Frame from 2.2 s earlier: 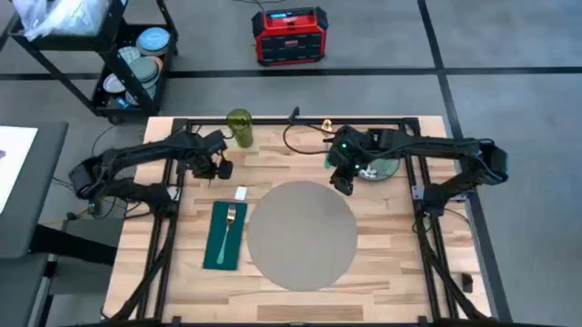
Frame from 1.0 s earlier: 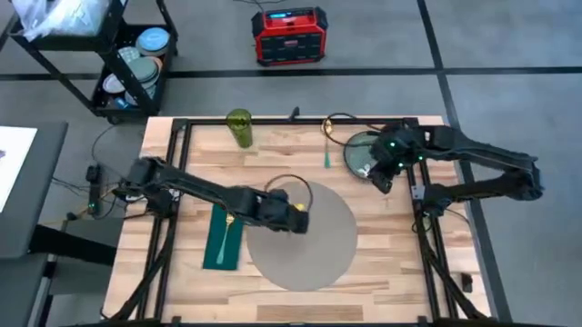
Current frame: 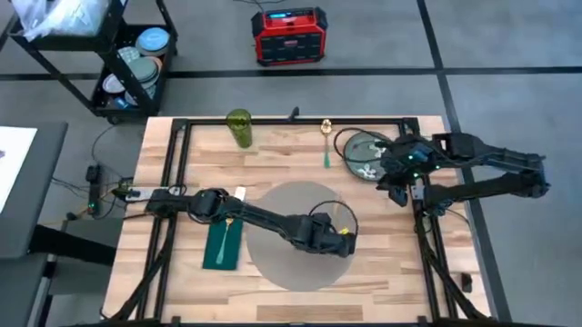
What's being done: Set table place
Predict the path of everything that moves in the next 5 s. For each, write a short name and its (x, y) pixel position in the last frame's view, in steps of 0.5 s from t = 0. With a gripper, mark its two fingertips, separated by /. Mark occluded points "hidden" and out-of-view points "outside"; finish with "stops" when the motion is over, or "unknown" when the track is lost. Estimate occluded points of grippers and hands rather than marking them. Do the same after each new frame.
left gripper: (334, 237)/(336, 238) (326, 239)/(329, 240) (327, 238)/(332, 239) (329, 238)/(335, 239) (326, 230)/(333, 232) (305, 197)/(310, 195) (274, 164)/(277, 160) (236, 140)/(239, 135) stops
right gripper: (376, 187)/(382, 192) (378, 187)/(384, 192) (379, 188)/(385, 193) (380, 190)/(386, 194) (377, 185)/(382, 190) (354, 156)/(362, 163) (329, 138)/(337, 147) (307, 137)/(313, 146) (309, 130)/(317, 137) (315, 136)/(325, 142) (319, 135)/(329, 139)

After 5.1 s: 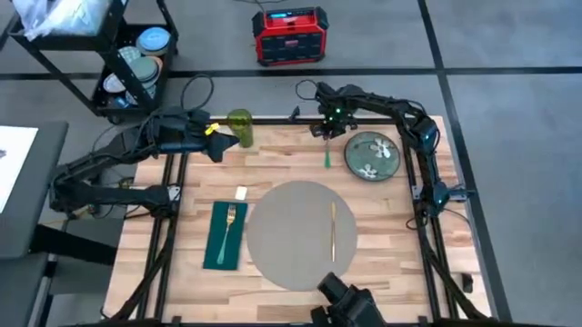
gold spoon with teal handle: (326, 144) (327, 147) (328, 159) (329, 171) (330, 181) (332, 185) (334, 181) (335, 179) (330, 182) stops
left gripper: (236, 143)/(239, 139) (236, 142)/(239, 139) (236, 141)/(239, 137) (236, 140)/(238, 136) (235, 141)/(238, 137) (235, 146)/(237, 142) (238, 150)/(241, 146) (244, 160)/(248, 156) (247, 166)/(251, 162) stops
right gripper: (319, 135)/(330, 139) (322, 144)/(328, 146) (320, 151)/(326, 154) (319, 159)/(323, 161) (316, 168)/(320, 171) (313, 177)/(318, 181) (314, 168)/(320, 173) (315, 165)/(322, 170) (311, 170)/(318, 175) (308, 177)/(315, 181) (309, 181)/(315, 185)

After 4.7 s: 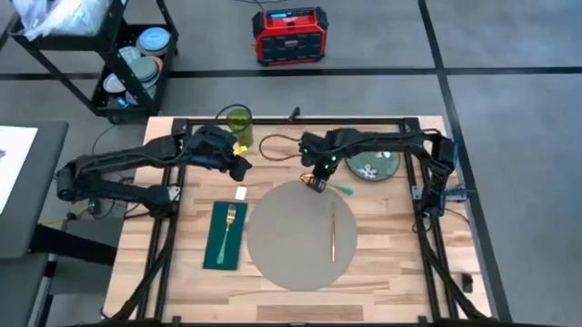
gold spoon with teal handle: (326, 184) (326, 184) (332, 176) (334, 169) (333, 167) (331, 169) (328, 180) (331, 201) (344, 224) (344, 230) (341, 229)
right gripper: (308, 181)/(316, 185) (310, 182)/(315, 184) (312, 174)/(316, 176) (314, 168)/(317, 170) (316, 165)/(320, 168) (318, 166)/(322, 169) (318, 172)/(322, 175) (328, 197)/(330, 200) (341, 224)/(343, 226) (340, 230)/(342, 233) (338, 228)/(340, 232)

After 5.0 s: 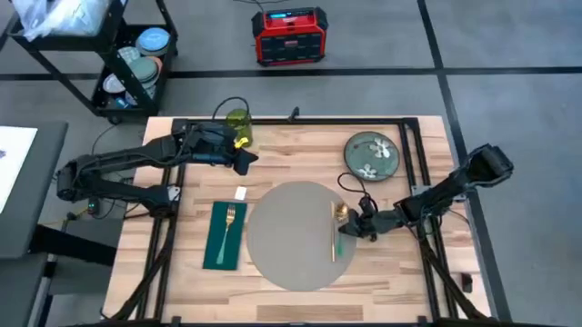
gold knife: (333, 232) (333, 232) (333, 231) (342, 221) (341, 223) (338, 224) stops
left gripper: (256, 161)/(258, 157) (256, 161)/(258, 157) (268, 181)/(272, 177) (274, 184)/(277, 181) (274, 203)/(277, 199) stops
right gripper: (338, 228)/(340, 232) (338, 229)/(341, 234) (347, 218)/(350, 223) (349, 200)/(351, 204) (360, 210)/(363, 217) (354, 211)/(358, 218) (351, 208)/(356, 213) (354, 192)/(359, 197) (347, 198)/(352, 202) (342, 200)/(347, 205) (341, 202)/(345, 205)

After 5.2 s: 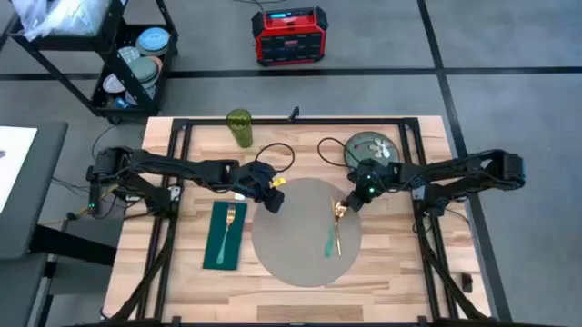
gold spoon with teal handle: (335, 229) (342, 231) (357, 229) (350, 225) stops
green floral plate: (372, 156) (372, 156) (372, 156) (372, 156) (372, 156) (372, 156) (372, 156) (372, 156) (375, 152) (366, 151) (343, 148)
left gripper: (272, 205)/(276, 202) (272, 205)/(276, 202) (271, 206)/(276, 203) (271, 206)/(276, 203) (271, 206)/(276, 203) (271, 206)/(276, 203) (271, 206)/(276, 203) (271, 205)/(276, 202) (292, 156)/(295, 153) (289, 159)/(292, 156) (288, 165)/(290, 162)
right gripper: (341, 203)/(345, 205) (347, 202)/(351, 204) (359, 199)/(363, 202) (349, 197)/(353, 199) (346, 196)/(350, 198) (346, 196)/(350, 198) (344, 196)/(351, 199) (345, 192)/(352, 194) (368, 151)/(375, 158) (360, 153)/(366, 160) (337, 156)/(344, 163)

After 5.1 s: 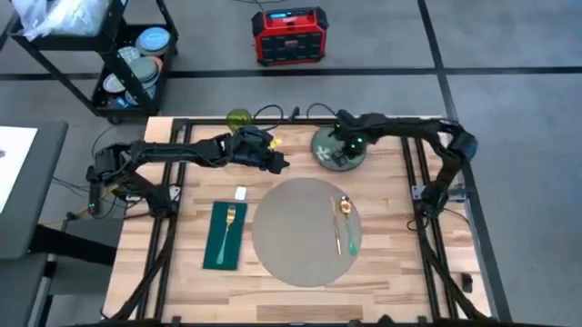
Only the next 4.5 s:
green floral plate: (338, 147) (328, 154) (328, 154) (321, 158) (313, 161) stops
left gripper: (287, 166)/(290, 163) (286, 165)/(289, 163) (286, 165)/(289, 163) (285, 167)/(287, 163) (280, 167)/(283, 164) (276, 163)/(279, 159) (276, 155)/(279, 153) (289, 164)/(289, 160) (293, 168)/(291, 161) (282, 161)/(281, 153)
right gripper: (333, 157)/(339, 163) (314, 170)/(320, 175) (323, 148)/(329, 154) (316, 158)/(322, 163) (313, 158)/(320, 163) (326, 143)/(332, 149) (331, 138)/(336, 145) (331, 138)/(335, 145) (329, 140)/(333, 147) (325, 146)/(330, 152)

